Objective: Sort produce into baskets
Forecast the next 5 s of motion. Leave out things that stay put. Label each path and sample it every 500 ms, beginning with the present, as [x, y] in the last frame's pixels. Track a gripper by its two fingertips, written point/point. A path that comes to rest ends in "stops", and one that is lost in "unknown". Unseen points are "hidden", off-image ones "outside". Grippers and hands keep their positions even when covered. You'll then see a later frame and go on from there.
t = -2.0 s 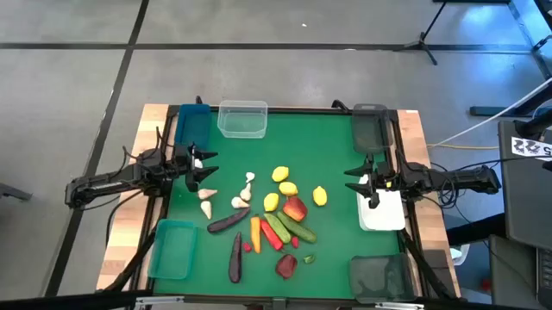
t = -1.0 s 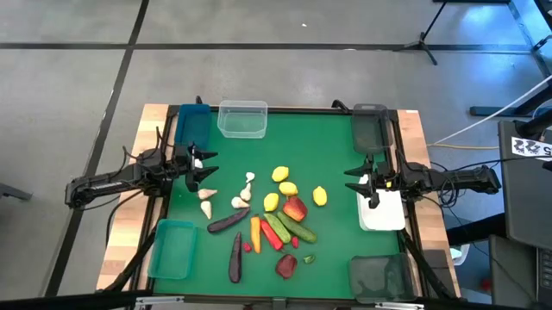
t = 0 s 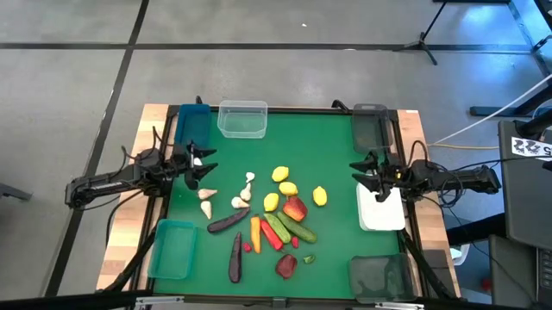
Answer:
yellow lemon: [320, 196] [320, 196] [320, 196] [320, 196] hidden [320, 196] [320, 196] [320, 196] [320, 195] [334, 186] hidden
robot's left gripper: [217, 152]/[218, 165] [211, 151]/[205, 162] [230, 168]/[227, 182] [235, 172]/[234, 186] stops
robot's right gripper: [352, 174]/[350, 165] [340, 173]/[341, 159] [314, 194]/[317, 175] [314, 199]/[319, 182] [312, 191]/[320, 175] [322, 199]/[318, 180] [323, 202]/[319, 184] [323, 200]/[320, 183] [321, 194]/[320, 185] [333, 191]/[334, 182] [360, 195]/[367, 187]

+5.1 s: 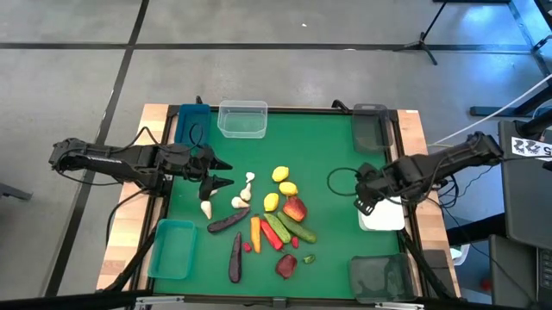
robot's right gripper: [362, 197]/[369, 189] [371, 212]/[381, 207] [365, 216]/[377, 211] [363, 217]/[377, 208] [335, 187]/[344, 173] [285, 166]/[287, 149] [277, 178]/[274, 162] [279, 181]/[276, 167] [286, 177]/[283, 162] [285, 173]/[284, 165] [289, 169]/[287, 159]

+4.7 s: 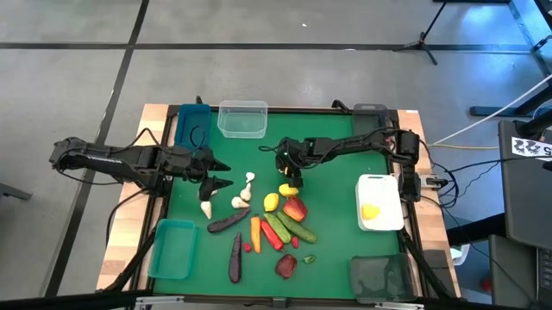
yellow lemon: hidden [308, 163] hidden hidden [375, 201] stops
robot's left gripper: [231, 170]/[233, 183] [231, 166]/[233, 181] [230, 169]/[231, 184] [232, 167]/[234, 181] [236, 168]/[238, 182] [242, 171]/[245, 184] stops
robot's right gripper: [283, 172]/[283, 164] [300, 169]/[300, 160] [347, 182]/[352, 172] [371, 197]/[378, 189] [366, 197]/[376, 186] [305, 194]/[309, 178] [288, 172]/[291, 157] [286, 191]/[285, 177] [288, 199]/[289, 185] [289, 200]/[290, 187] [285, 195]/[285, 185]

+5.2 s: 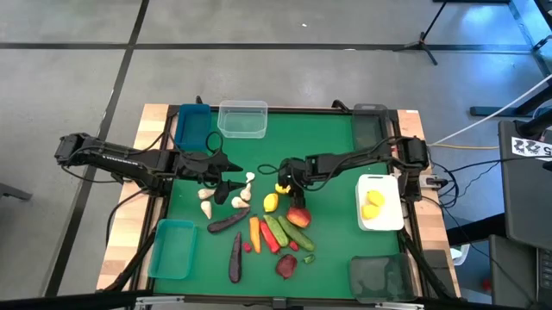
yellow lemon: [284, 187] [307, 180] hidden hidden hidden hidden hidden [386, 214] stops
robot's right gripper: [286, 193]/[286, 184] [313, 186]/[315, 176] [361, 187]/[368, 179] [382, 213]/[391, 206] [382, 221]/[391, 214] [378, 221]/[390, 211] [355, 220]/[366, 206] [295, 198]/[298, 176] [272, 198]/[269, 181] [269, 209]/[261, 193] [268, 209]/[261, 196]

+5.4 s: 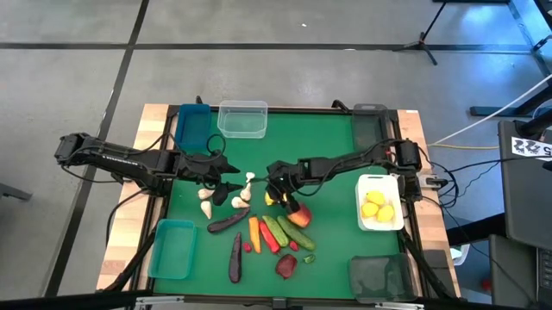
yellow lemon: [272, 197] [272, 195] [270, 197] [265, 203] [263, 204] [262, 205] [262, 204] [268, 198] [275, 191] stops
robot's left gripper: [240, 173]/[243, 187] [240, 173]/[243, 187] [240, 172]/[243, 186] [241, 171]/[243, 185] [248, 184]/[249, 200] [260, 191]/[262, 206] [259, 195]/[259, 211] [269, 183]/[268, 199] [274, 182]/[268, 197] [276, 178]/[276, 194] [271, 178]/[277, 192]
robot's right gripper: [272, 203]/[267, 190] [276, 192]/[269, 179] [275, 196]/[266, 185] [275, 198]/[265, 188] [292, 190]/[284, 177] [300, 163]/[297, 147] [304, 157]/[303, 140] [304, 160]/[303, 143] [304, 164]/[303, 148] [304, 164]/[304, 148] [304, 169]/[303, 152]

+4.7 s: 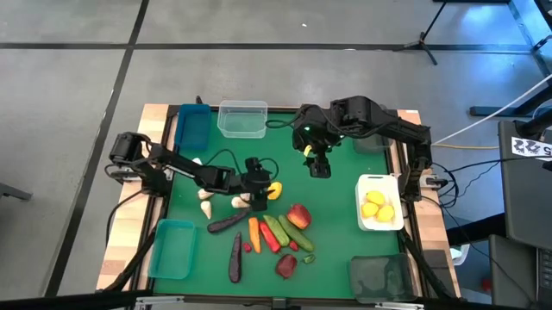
yellow lemon: [273, 191] [272, 189] [271, 185] [271, 179] [279, 174] [301, 177] [323, 179] [345, 180] [362, 180] [369, 182] [370, 183]
robot's left gripper: [272, 175]/[275, 191] [270, 178]/[277, 191] [268, 180]/[275, 192] [271, 179]/[276, 187] [274, 169]/[279, 179] [286, 175]/[287, 187] [324, 176]/[324, 188] [348, 178]/[348, 189] [366, 177]/[366, 189] [373, 178]/[373, 190] [369, 180]/[369, 193]
robot's right gripper: [304, 165]/[304, 148] [304, 170]/[303, 154] [304, 172]/[304, 155] [305, 175]/[304, 158] [337, 169]/[338, 151] [372, 183]/[375, 165] [359, 209]/[361, 190] [361, 212]/[361, 194] stops

